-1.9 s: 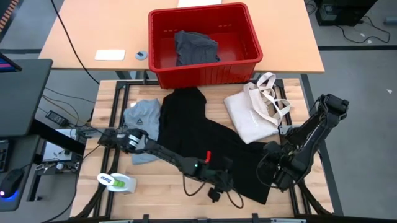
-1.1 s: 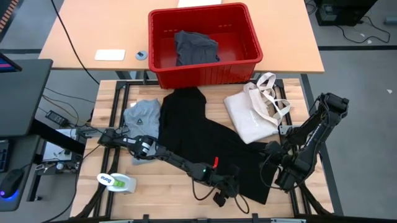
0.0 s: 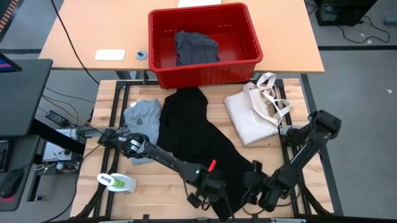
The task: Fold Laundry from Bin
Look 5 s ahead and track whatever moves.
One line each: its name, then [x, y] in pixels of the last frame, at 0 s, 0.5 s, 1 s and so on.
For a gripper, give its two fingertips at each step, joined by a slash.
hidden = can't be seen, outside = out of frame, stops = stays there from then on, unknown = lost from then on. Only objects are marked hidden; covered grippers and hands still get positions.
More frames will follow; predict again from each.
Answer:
robot's left gripper: [209, 191]/[208, 192] [221, 204]/[214, 212] [227, 211]/[220, 217] [227, 210]/[221, 216] [228, 209]/[222, 215] [229, 200]/[224, 205] [228, 208]/[223, 214] [222, 208]/[215, 209] [219, 205]/[212, 207] [217, 200]/[213, 201] [213, 202]/[213, 202]
robot's right gripper: [239, 182]/[240, 178] [243, 173]/[245, 170] [237, 171]/[239, 169] [236, 173]/[238, 171] [249, 176]/[251, 173] [257, 173]/[259, 171] [254, 173]/[256, 170] [247, 177]/[249, 174] [240, 176]/[242, 174] [238, 180]/[240, 178] [244, 180]/[245, 177]

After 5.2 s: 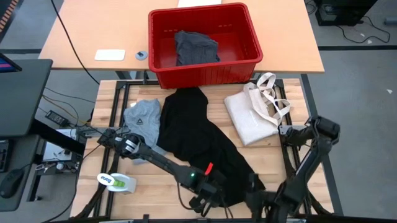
black t-shirt: [204, 149] [203, 147] [200, 143] [200, 143] [199, 142] [199, 143] [206, 155] [214, 168] [216, 172] [213, 170] [211, 168]
robot's left gripper: [214, 196]/[214, 196] [214, 185]/[214, 185] [206, 168]/[206, 168] [207, 167]/[207, 167] [208, 168]/[208, 168] [209, 176]/[209, 176] [228, 198]/[228, 198] [236, 197]/[235, 198] [223, 208]/[223, 209] [205, 192]/[205, 192] [192, 163]/[192, 163]
robot's right gripper: [236, 195]/[236, 192] [236, 195]/[236, 194] [236, 189]/[237, 184] [228, 195]/[232, 181] [231, 188]/[234, 178] [244, 179]/[244, 178] [261, 186]/[261, 185] [286, 198]/[286, 197] [271, 175]/[270, 175] [248, 164]/[248, 163] [232, 142]/[232, 142]

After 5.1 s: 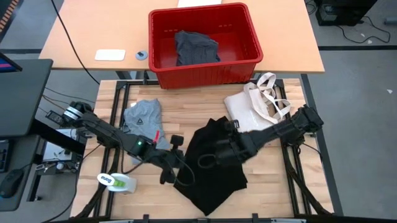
black t-shirt: [210, 167] [210, 167] [210, 167] [210, 167] [209, 166] [208, 165] [208, 165] [208, 164] [206, 165] [199, 165] [196, 168]
robot's left gripper: [189, 160]/[189, 160] [185, 147]/[185, 150] [176, 142]/[176, 153] [193, 165]/[192, 175] [190, 133]/[192, 139] [187, 158]/[188, 166] [181, 179]/[180, 187] [183, 178]/[183, 186] [177, 186]/[177, 186] [157, 199]/[157, 199] [162, 196]/[161, 198]
robot's right gripper: [230, 139]/[230, 138] [227, 137]/[226, 130] [231, 150]/[231, 141] [213, 173]/[216, 164] [219, 174]/[222, 166] [218, 177]/[221, 170] [216, 182]/[218, 174] [217, 178]/[220, 171] [222, 179]/[224, 173] [225, 174]/[228, 167] [221, 178]/[222, 171]

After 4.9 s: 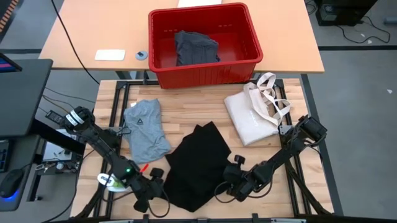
black t-shirt: [196, 168] [196, 169] [196, 169] [196, 169] [199, 169] [209, 164] [217, 159] stops
robot's left gripper: [160, 196]/[159, 197] [160, 195]/[158, 200] [178, 189]/[174, 197] [188, 188]/[185, 194] [201, 188]/[198, 192] [205, 183]/[203, 189] [203, 183]/[201, 189] [197, 165]/[196, 171] [192, 160]/[192, 165] [197, 166]/[195, 172] [207, 182]/[204, 189]
robot's right gripper: [224, 176]/[226, 169] [221, 193]/[221, 185] [221, 190]/[221, 182] [221, 189]/[223, 181] [222, 193]/[224, 185] [237, 176]/[240, 169] [252, 150]/[256, 145] [220, 187]/[223, 180] [221, 191]/[223, 186] [228, 186]/[231, 182] [229, 190]/[233, 186]

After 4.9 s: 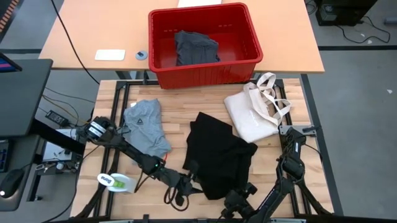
black t-shirt: [218, 157] [218, 157] [218, 157] [219, 158] [223, 161] [217, 163] [203, 165] [202, 165] [202, 164] [198, 159] [195, 155]
robot's left gripper: [206, 185]/[203, 191] [209, 184]/[206, 190] [215, 179]/[212, 185] [213, 179]/[211, 185] [212, 179]/[210, 185] [200, 180]/[197, 185] [186, 183]/[182, 188] [185, 188]/[181, 194] [178, 180]/[175, 186] [168, 164]/[167, 171] [172, 167]/[171, 174]
robot's right gripper: [229, 190]/[233, 187] [225, 186]/[228, 182] [232, 182]/[235, 178] [246, 192]/[249, 190] [263, 210]/[265, 207] [252, 205]/[253, 203] [233, 187]/[234, 186] [224, 178]/[225, 176] [210, 168]/[211, 166] [196, 161]/[196, 159] [197, 147]/[197, 145]

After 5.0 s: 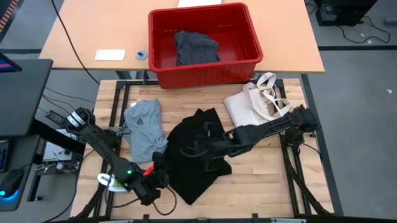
black t-shirt: [195, 155] [195, 155] [207, 149] [206, 151] [206, 152] [205, 152] [204, 153] [201, 155] [199, 157] [202, 154] [200, 168]
robot's left gripper: [172, 167]/[171, 174] [171, 170]/[169, 176] [179, 134]/[180, 139] [179, 144]/[178, 149] [174, 158]/[174, 165] [179, 147]/[181, 155] [184, 158]/[184, 158] [163, 179]/[163, 179] [150, 190]/[149, 194] [175, 173]/[174, 178] [172, 178]/[171, 182]
robot's right gripper: [197, 147]/[197, 145] [212, 154]/[212, 152] [220, 169]/[220, 168] [220, 174]/[220, 173] [217, 173]/[218, 171] [215, 172]/[215, 170] [216, 171]/[216, 170] [216, 171]/[216, 170] [220, 158]/[221, 157] [233, 145]/[234, 144] [230, 161]/[230, 161]

